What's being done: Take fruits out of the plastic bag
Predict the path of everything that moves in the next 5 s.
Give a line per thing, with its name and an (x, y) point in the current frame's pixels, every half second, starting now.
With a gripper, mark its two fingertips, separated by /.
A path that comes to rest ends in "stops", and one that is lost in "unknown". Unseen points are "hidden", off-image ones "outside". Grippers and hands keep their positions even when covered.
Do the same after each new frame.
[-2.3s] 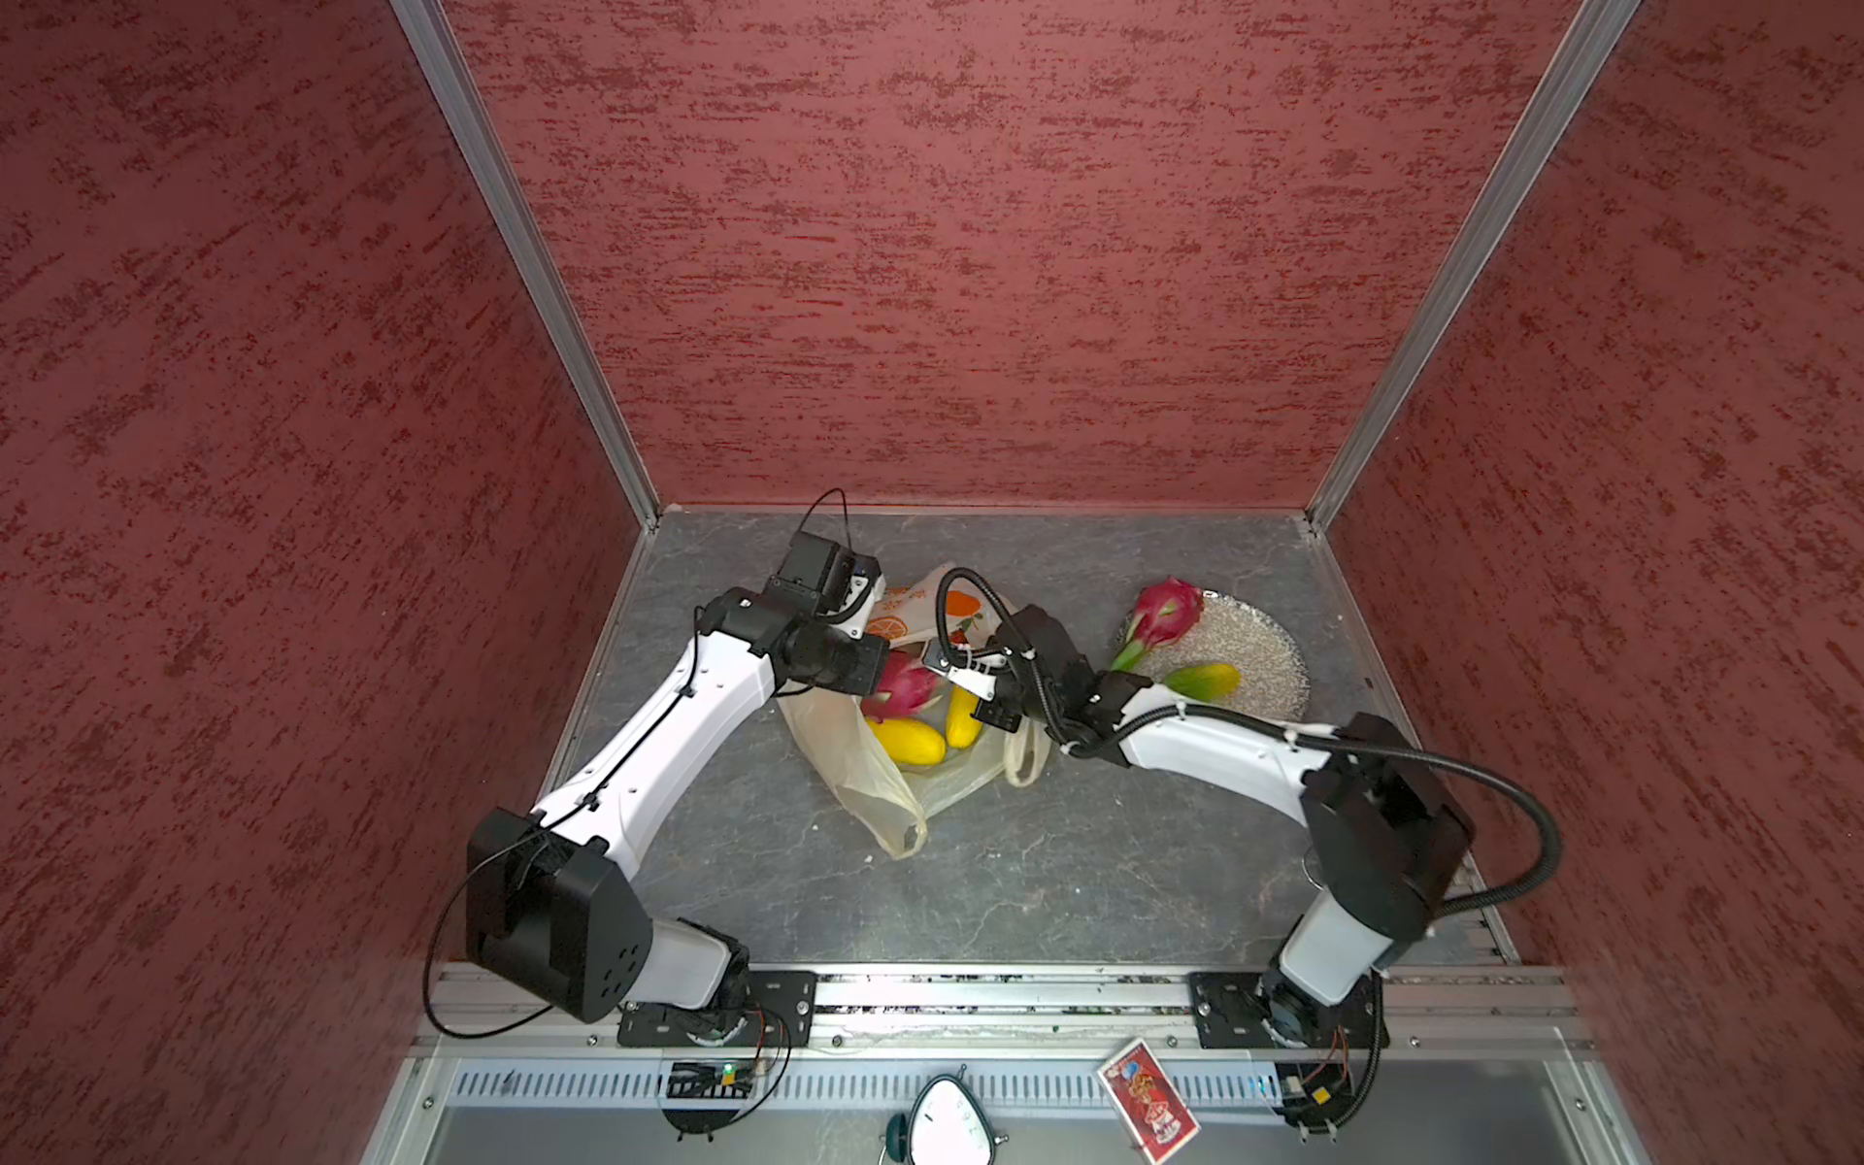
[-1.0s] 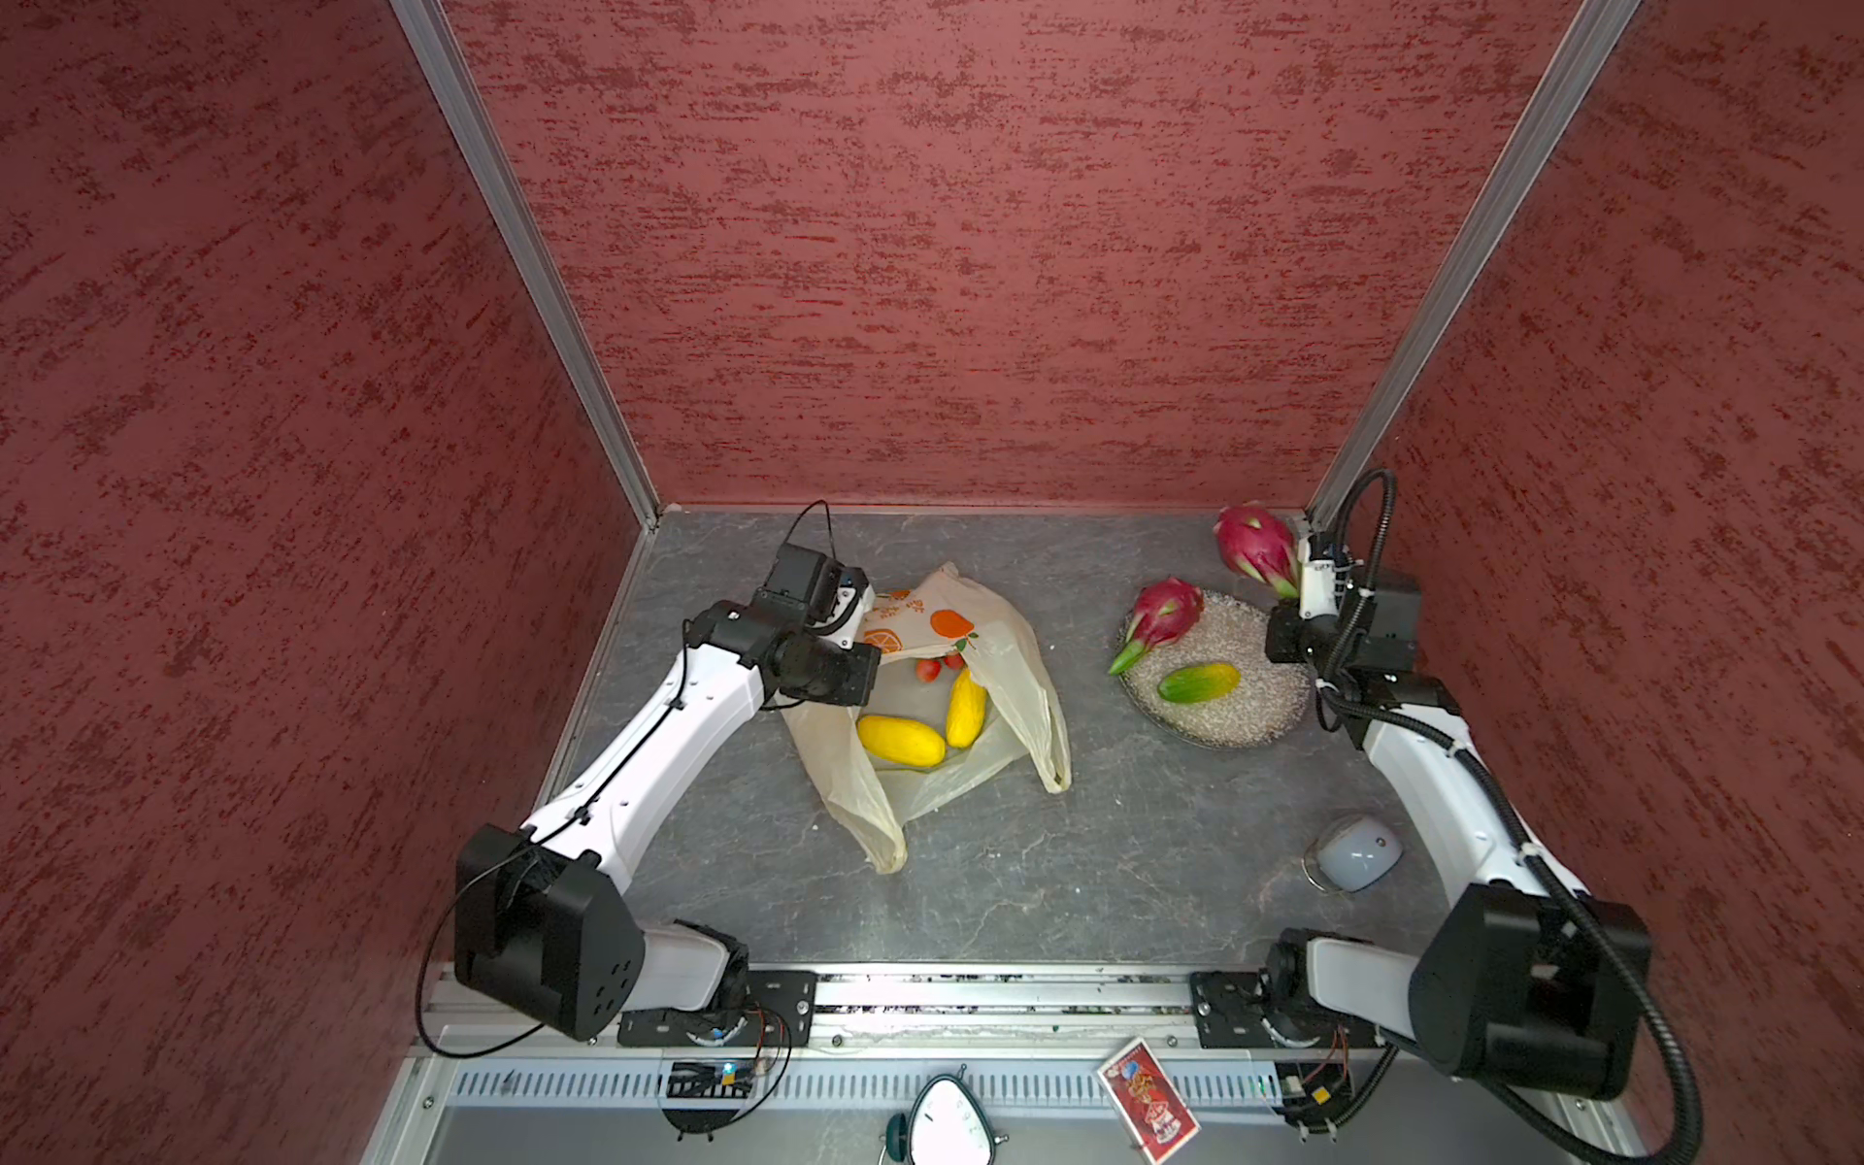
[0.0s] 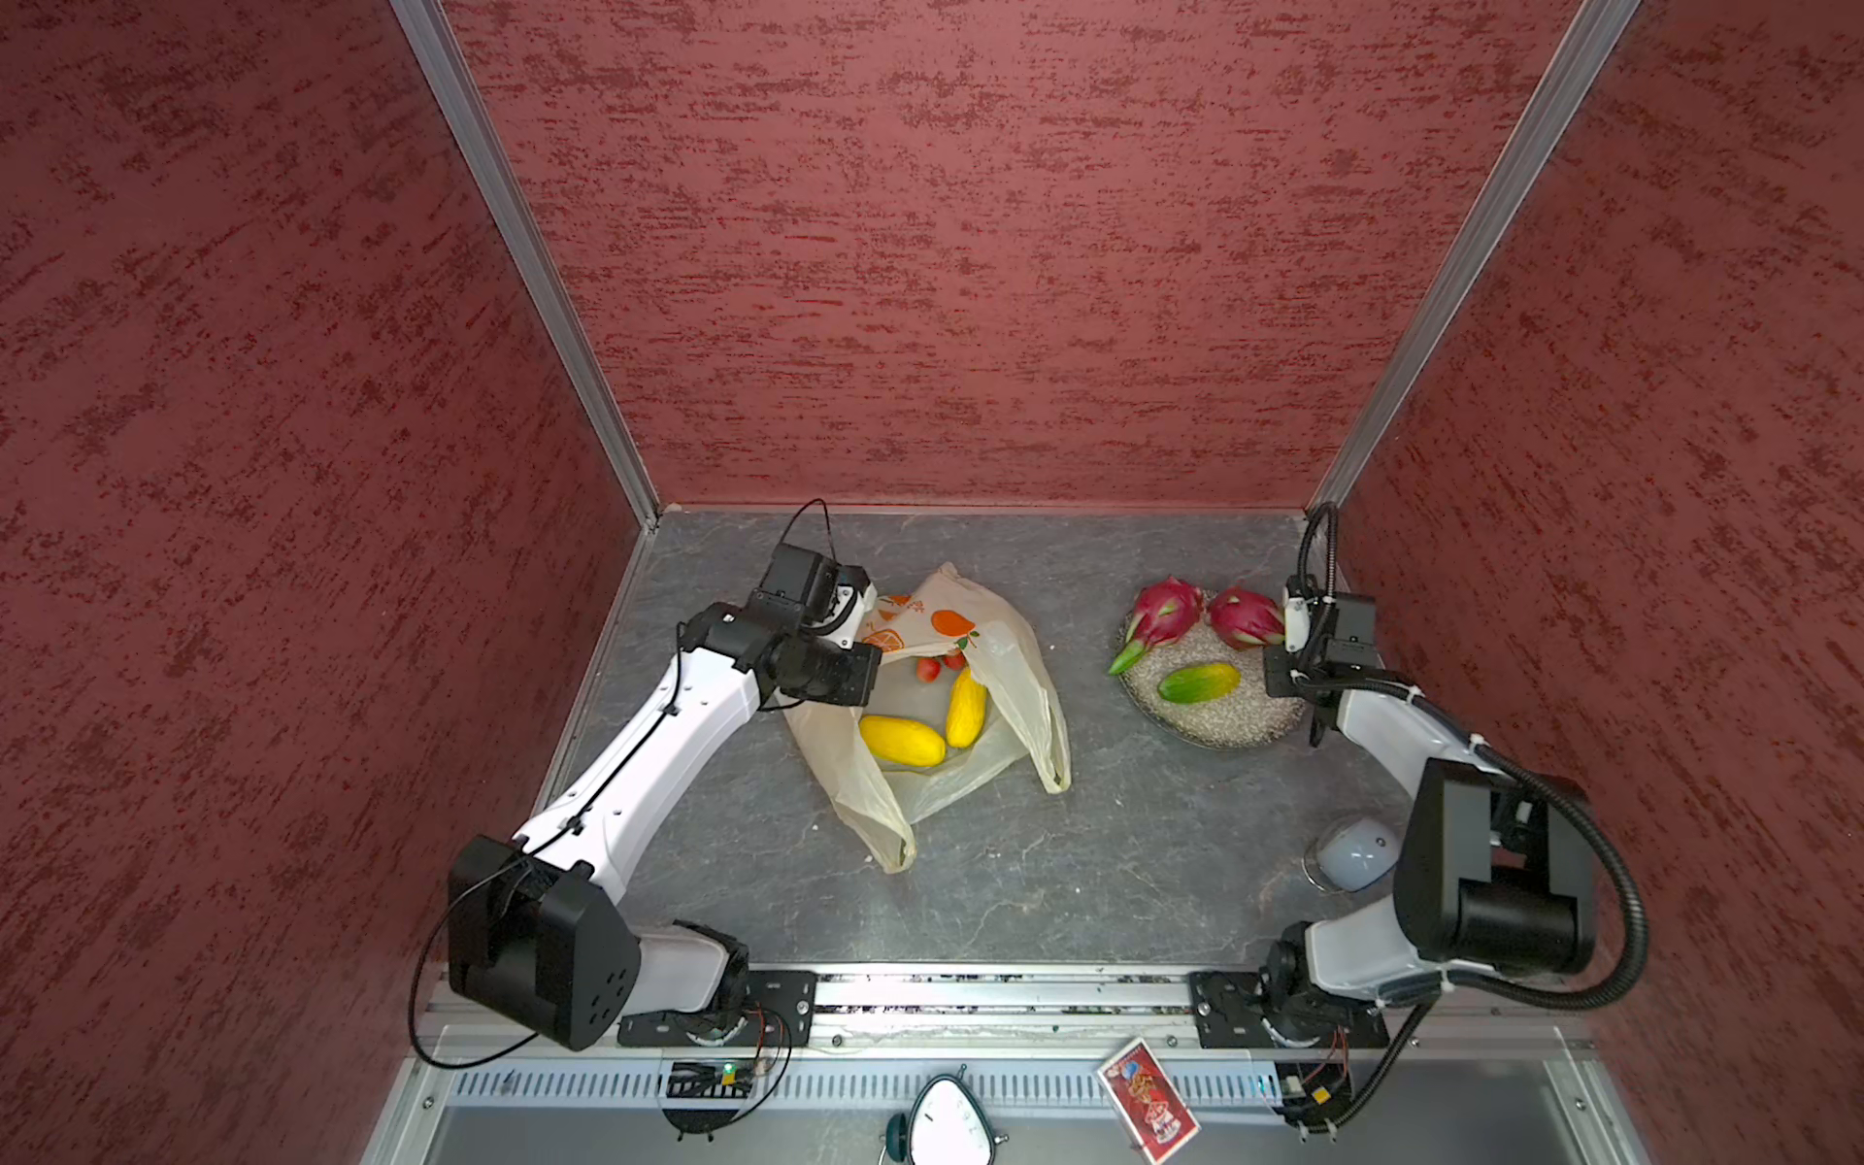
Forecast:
robot's right gripper: (1292, 659)/(1295, 659) (1276, 651)/(1315, 650) (1264, 637)/(1320, 638) (1277, 583)/(1343, 616) (1272, 612)/(1322, 664) (1258, 618)/(1304, 668) (1242, 594)/(1282, 640) (1233, 592)/(1270, 636) (1229, 583)/(1267, 626) (1257, 565)/(1301, 603) (977, 698)/(1025, 678)

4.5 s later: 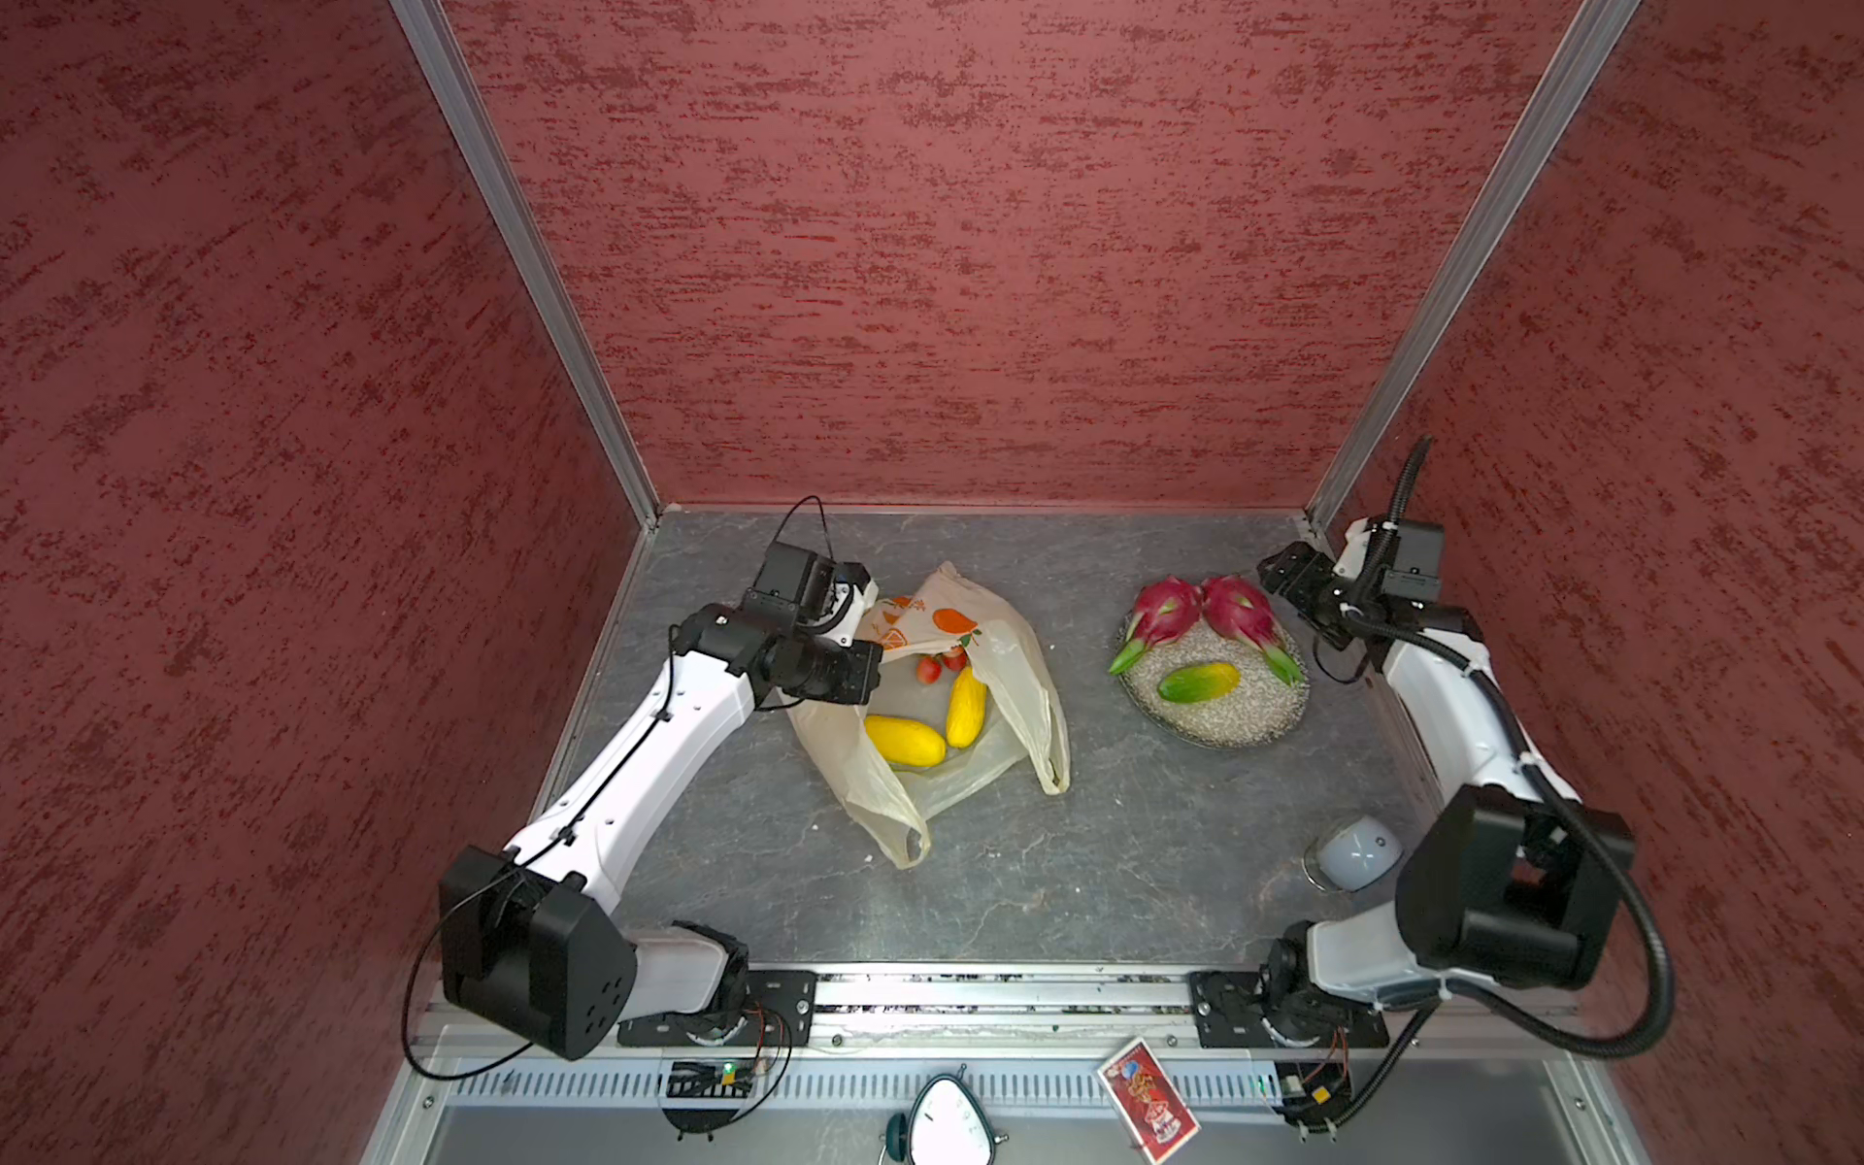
plump yellow mango: (903, 740) (903, 743) (902, 743) (897, 746) hidden hidden (1078, 676) (1220, 687) (1221, 721) (1238, 705) (1210, 694)
robot's left gripper: (876, 680)/(876, 680) (864, 686)/(896, 687) (814, 741)/(850, 746) (787, 800)/(814, 806) (791, 792)/(819, 796) (791, 791)/(819, 794) (803, 760)/(832, 760) (805, 756)/(831, 756) (796, 753)/(820, 751) stops
robot's right gripper: (1257, 565)/(1301, 603) (977, 698)/(1025, 678) (948, 809)/(981, 759) (900, 782)/(925, 730) (907, 768)/(931, 723) (917, 747)/(936, 714) (1058, 720)/(1082, 702) (1204, 700)/(1226, 714) (1209, 720)/(1227, 742) (1222, 702)/(1241, 724) (1196, 693)/(1213, 712)

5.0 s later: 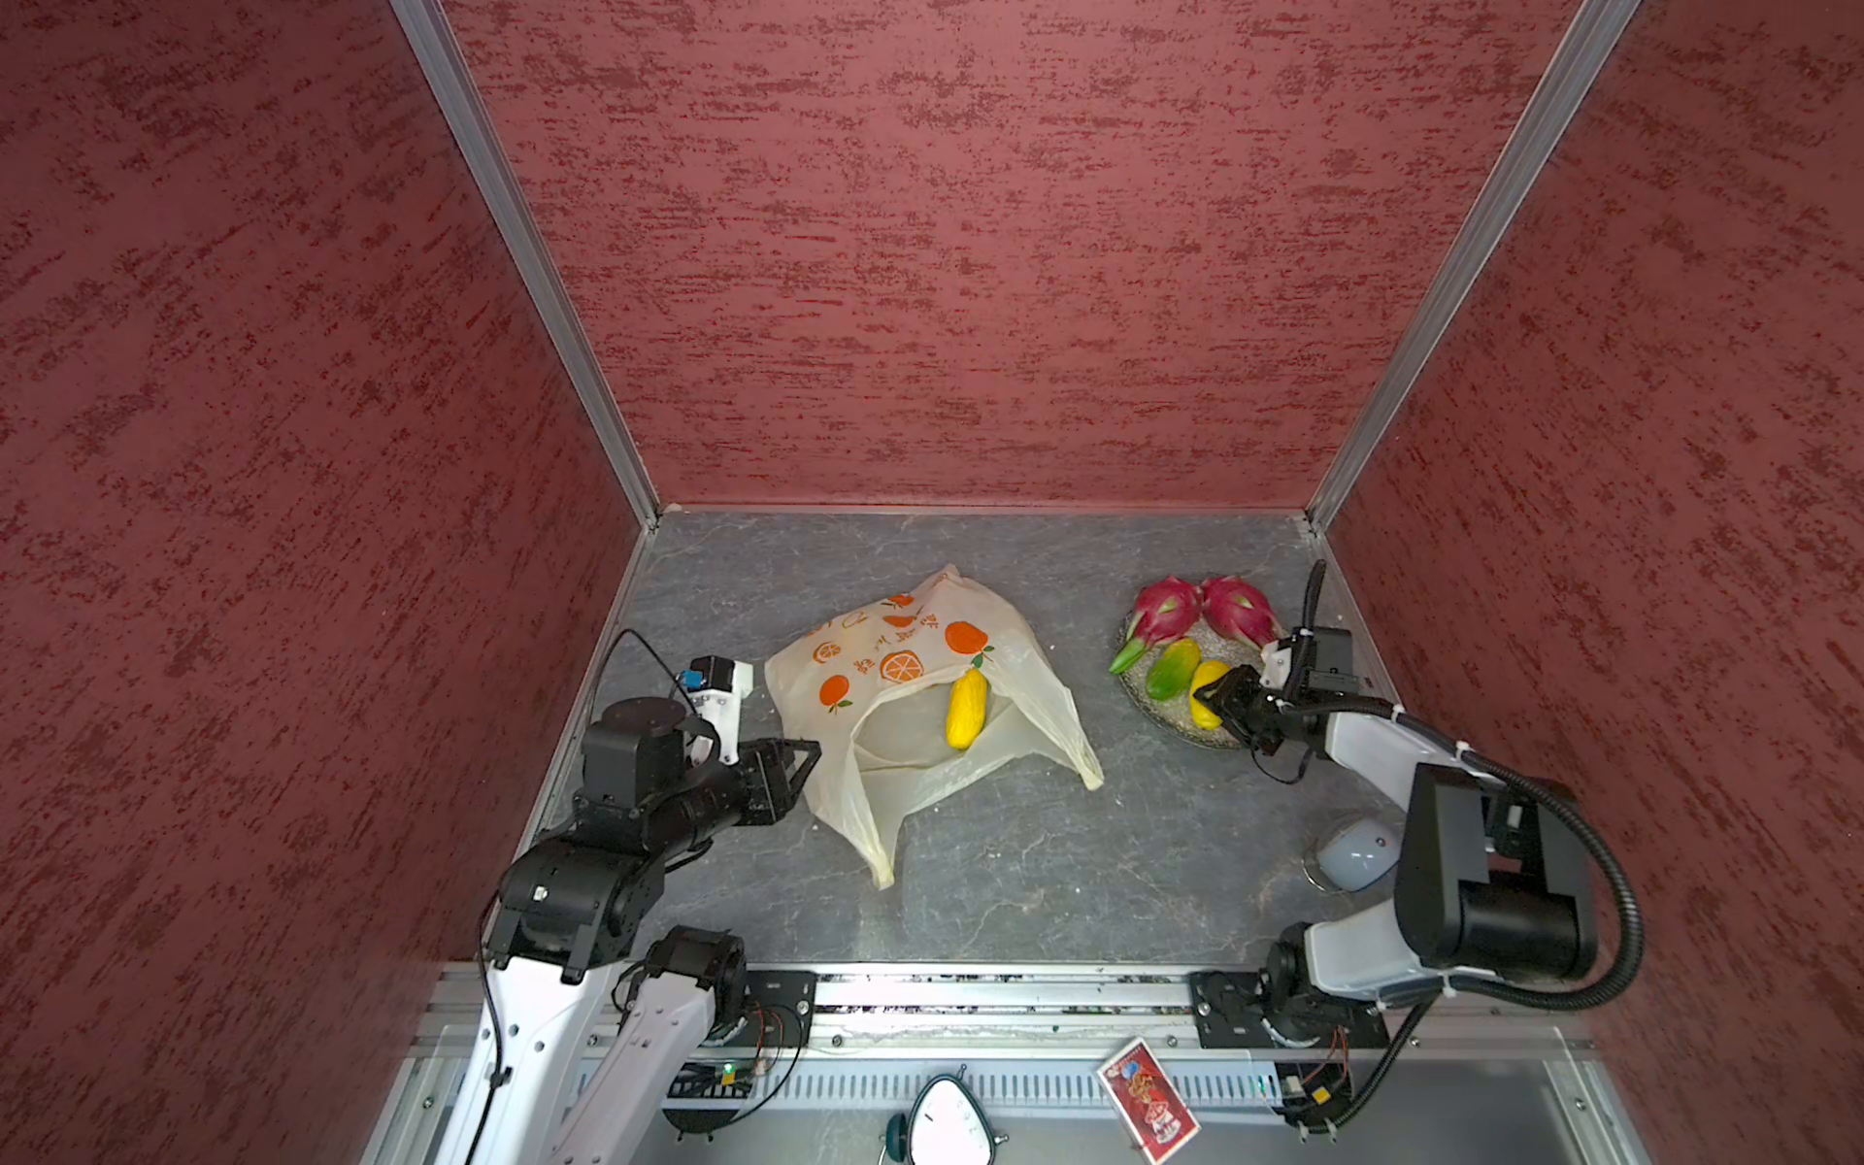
robot's right gripper: (1195, 693)/(1212, 712) (1195, 689)/(1216, 708) (1207, 673)/(1236, 695) (1171, 699)/(1202, 711) (1008, 796)/(1083, 775) (1057, 815)/(1123, 815) (1038, 796)/(1100, 803) (1006, 787)/(1058, 788) (942, 745)/(990, 739) (941, 733)/(988, 727) (946, 714)/(992, 709)

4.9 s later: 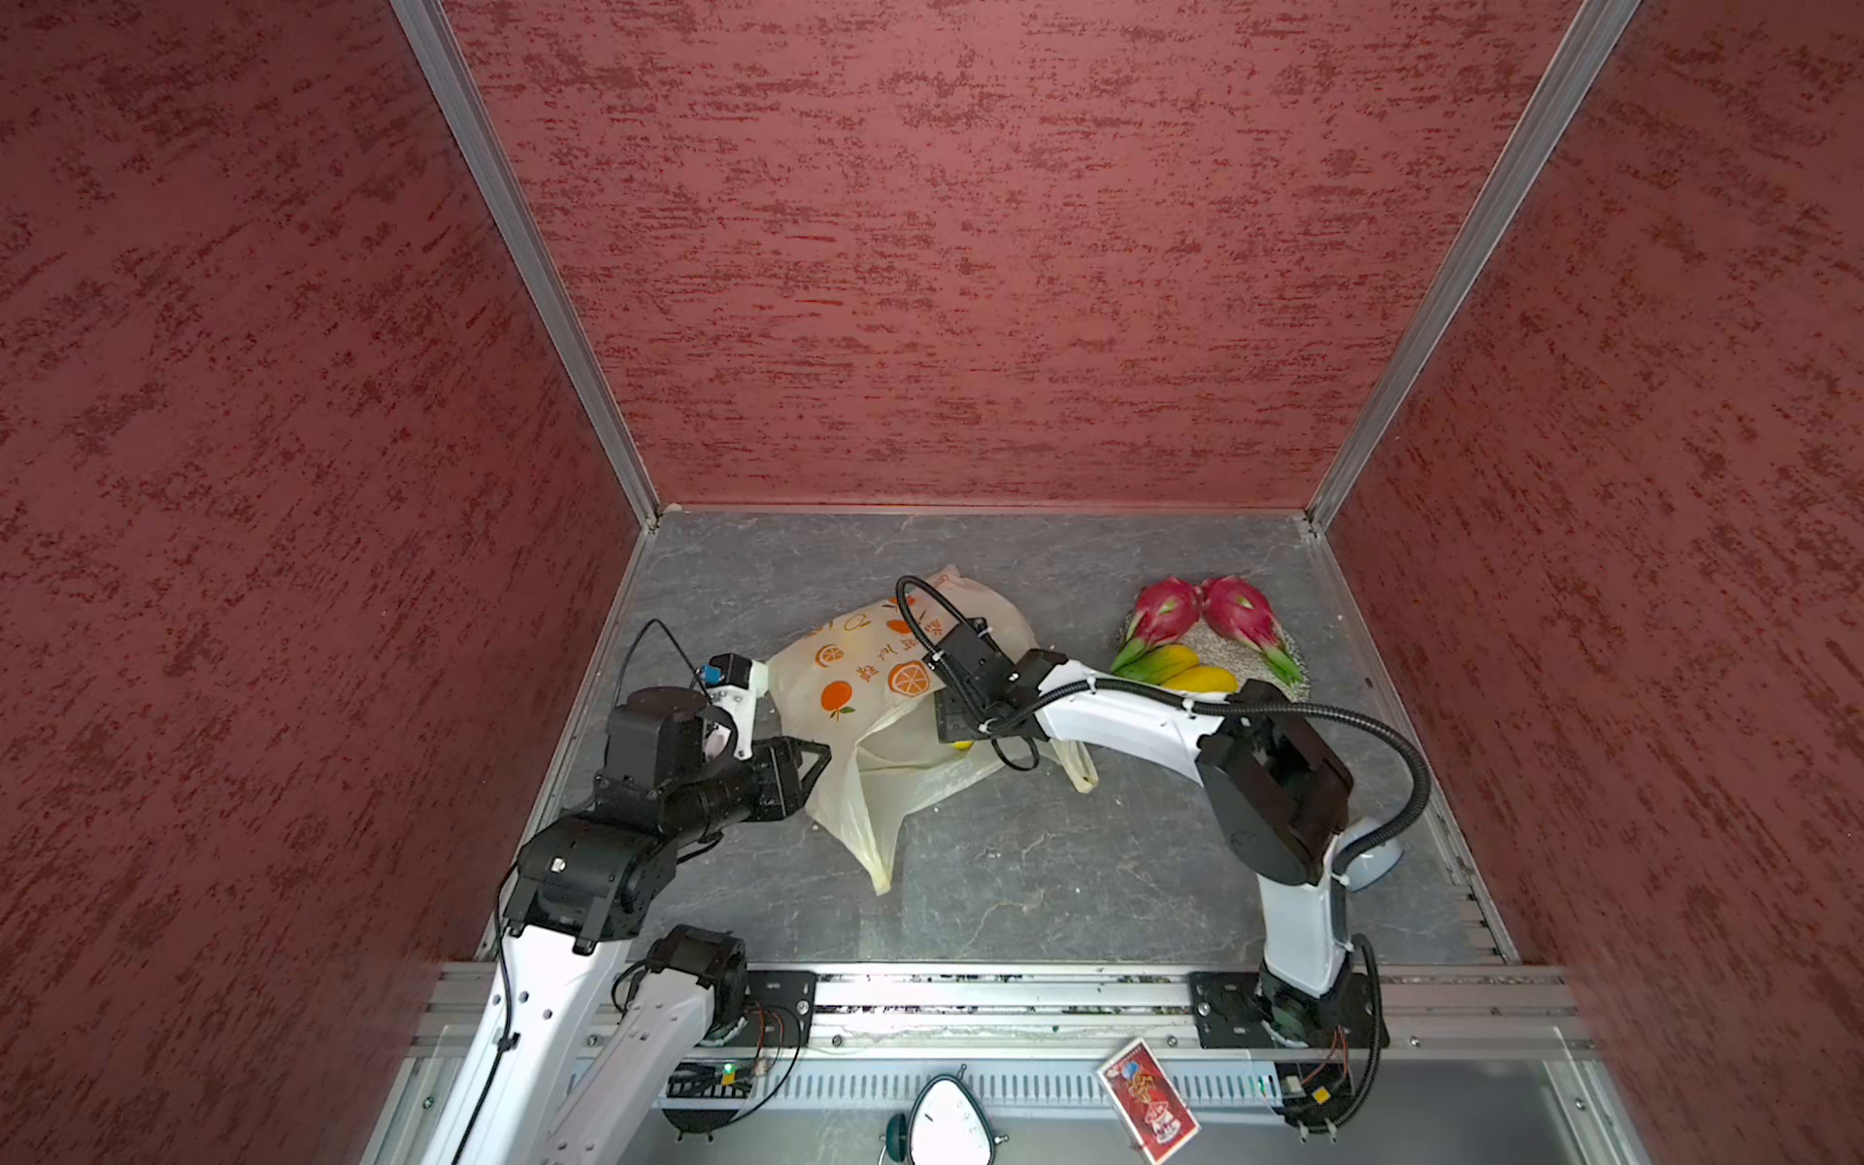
slender yellow mango: (964, 714) (964, 720) (975, 726) (1015, 722) (1142, 679) (1241, 707) (1334, 767) (1348, 769) stops
robot's right gripper: (947, 716)/(994, 712) (942, 713)/(984, 707) (958, 714)/(984, 710) (1005, 740)/(1031, 735) (1178, 636)/(1209, 646) (1245, 638)/(1259, 675) (1284, 614)/(1301, 673) (1353, 702)/(1391, 765) (1351, 722)/(1392, 780) (1332, 740)/(1366, 787) (1345, 698)/(1366, 735)

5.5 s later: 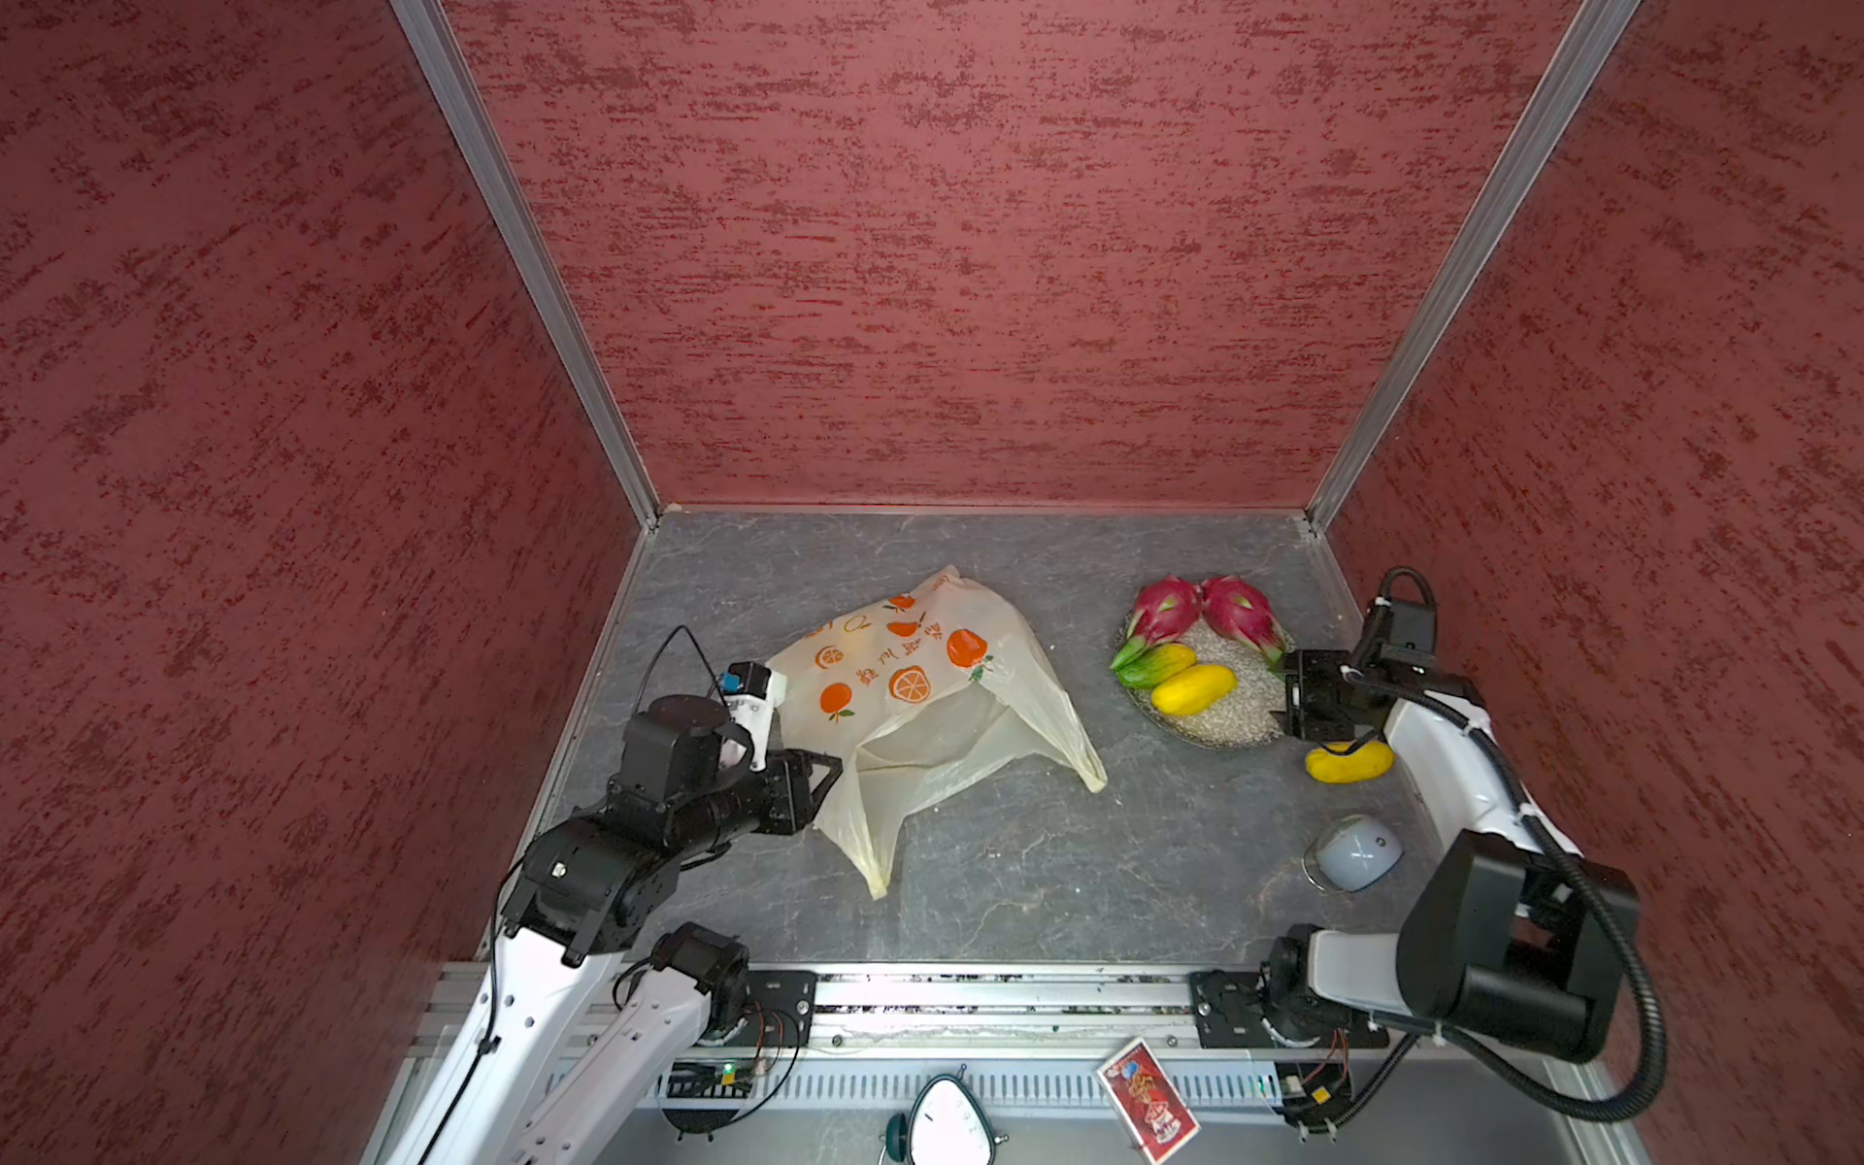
slender yellow mango: (1348, 760) (1348, 760) (1348, 760) (1346, 763) (1353, 730) (1327, 691) (1277, 637) (1241, 638) (1235, 659) stops
robot's right gripper: (1271, 671)/(1272, 710) (1306, 596)/(1315, 660) (1338, 742)/(1375, 806) (1322, 746)/(1357, 801) (1359, 703)/(1375, 731) (1308, 685)/(1314, 717) (1272, 617)/(1268, 648) (1247, 632)/(1243, 662) (1242, 619)/(1235, 662) (1350, 610)/(1361, 654) (1317, 693)/(1335, 722)

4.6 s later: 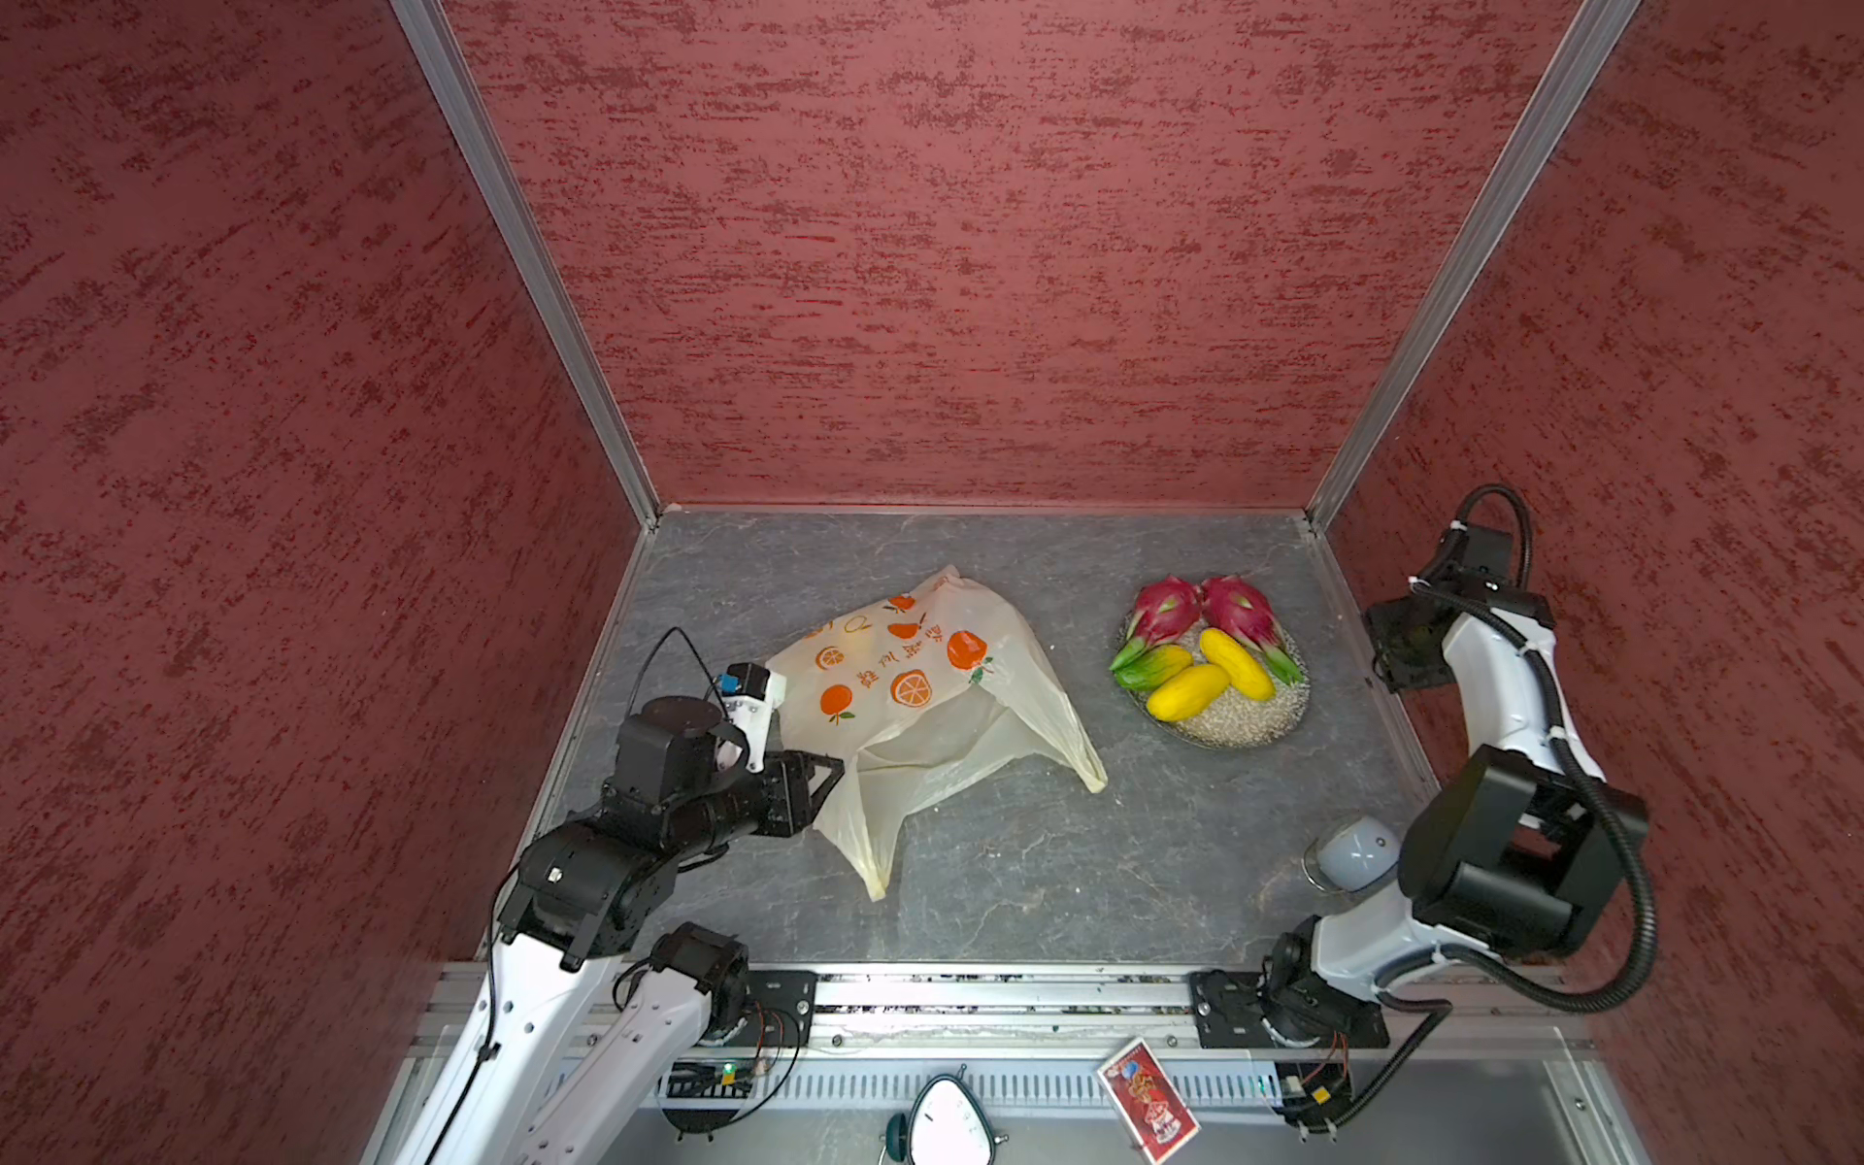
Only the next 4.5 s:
plastic bag with orange print: (923, 714) (923, 714) (923, 714) (923, 714) (922, 714) (920, 714) (920, 714) (920, 714) (916, 714) (856, 715)
pink dragon fruit: (1244, 617) (1244, 617) (1226, 613) (1181, 602) (1138, 596) (1115, 594) stops
pink dragon fruit: (1162, 615) (1162, 615) (1146, 613) (1103, 609) (1061, 603) (1040, 600) stops
plump yellow mango: (1188, 693) (1188, 693) (1174, 691) (1137, 685) (1099, 679) (1078, 676) stops
slender yellow mango: (1235, 664) (1235, 664) (1220, 659) (1181, 650) (1140, 644) (1115, 641) stops
green-yellow mango: (1153, 667) (1153, 667) (1139, 666) (1103, 663) (1065, 659) (1043, 655) stops
round speckled plate: (1217, 670) (1217, 670) (1202, 666) (1162, 658) (1120, 650) (1095, 647) stops
robot's left gripper: (816, 767)/(842, 767) (813, 767)/(838, 769) (812, 767)/(837, 768) (812, 767)/(838, 768) (814, 768)/(839, 769) (820, 771)/(850, 773) (786, 730)/(820, 705) (769, 672)/(802, 641) (781, 660)/(801, 641) (729, 630)/(729, 630)
robot's right gripper: (1373, 635)/(1389, 675) (1315, 690)/(1333, 718) (1307, 677)/(1322, 704) (1250, 652)/(1263, 679) (1189, 636)/(1197, 664) (1197, 633)/(1214, 673) (1185, 715)/(1213, 746) (1168, 748)/(1194, 776) stops

